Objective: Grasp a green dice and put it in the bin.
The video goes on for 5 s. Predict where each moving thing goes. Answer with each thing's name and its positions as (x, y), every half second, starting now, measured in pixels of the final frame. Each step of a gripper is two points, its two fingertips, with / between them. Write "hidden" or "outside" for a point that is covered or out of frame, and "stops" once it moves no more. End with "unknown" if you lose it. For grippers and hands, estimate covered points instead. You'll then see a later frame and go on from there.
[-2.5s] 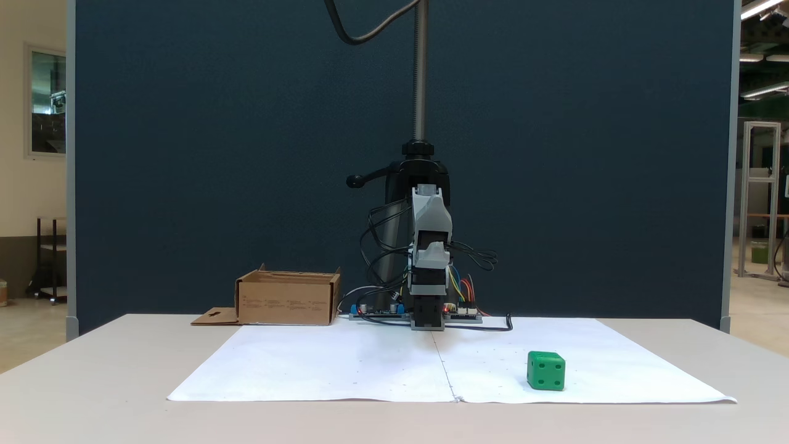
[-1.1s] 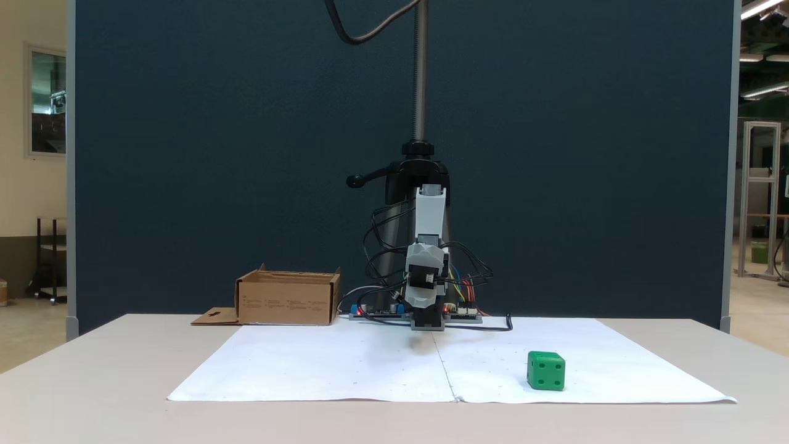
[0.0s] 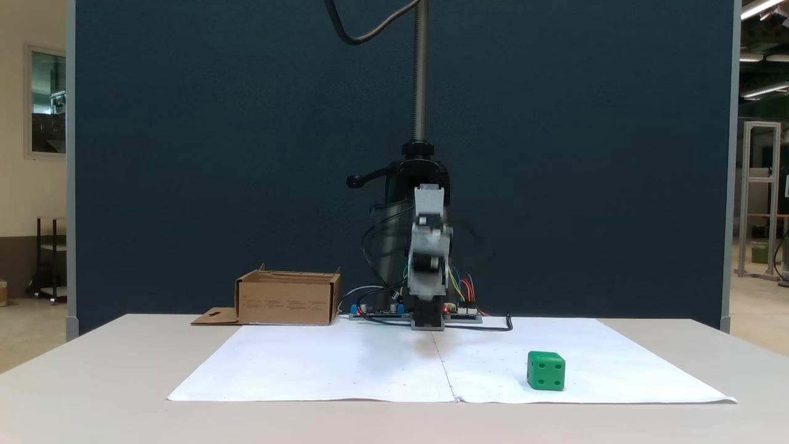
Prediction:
gripper: (427, 198)/(433, 238) (457, 158)/(452, 202) (579, 252)/(541, 272) (584, 294)/(543, 307) (609, 285)/(565, 304) (620, 313)/(574, 331) (631, 323)/(585, 339) (638, 338)/(592, 354) (635, 359)/(588, 372) (633, 368)/(586, 380) (612, 382)/(587, 388)

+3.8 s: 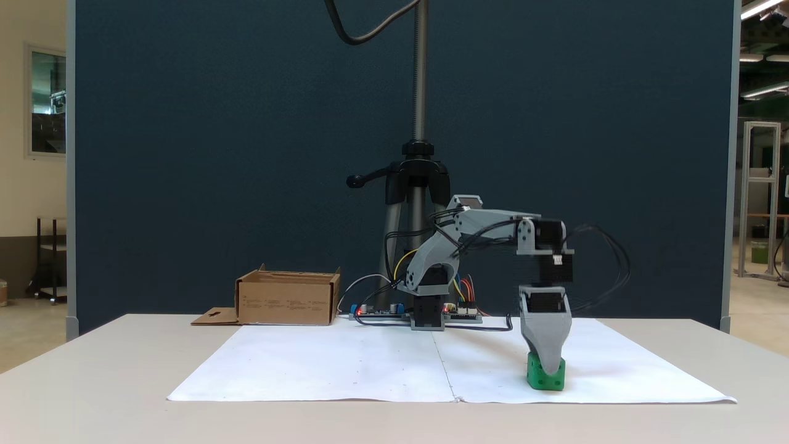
green dice: (546, 371) (544, 371) (542, 370) (540, 370) (415, 297) (306, 236) (299, 251) (293, 264) hidden hidden hidden
gripper: (638, 353)/(591, 367) (633, 365)/(586, 377) (626, 376)/(586, 385) (608, 381)/(583, 387) (416, 266)/(406, 279) (252, 211)/(264, 226) (244, 209)/(254, 222) (254, 253)/(262, 262) (250, 257)/(264, 271) (210, 156)/(224, 186) (281, 136)/(294, 182)

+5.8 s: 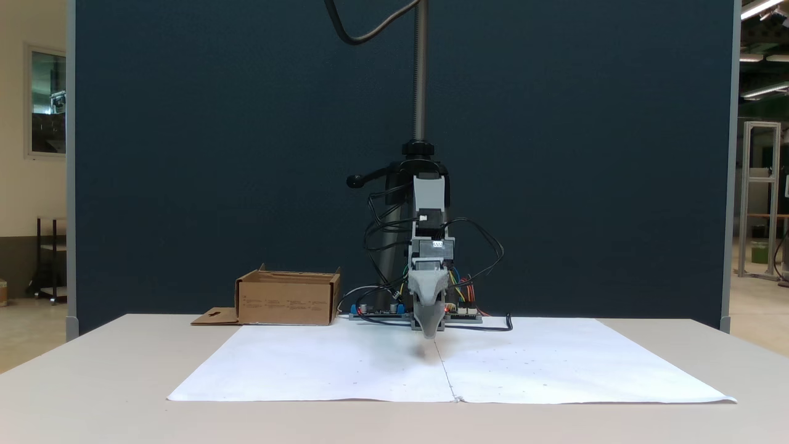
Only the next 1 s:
gripper: (438, 260)/(436, 298) (433, 239)/(436, 278) (433, 207)/(437, 244)

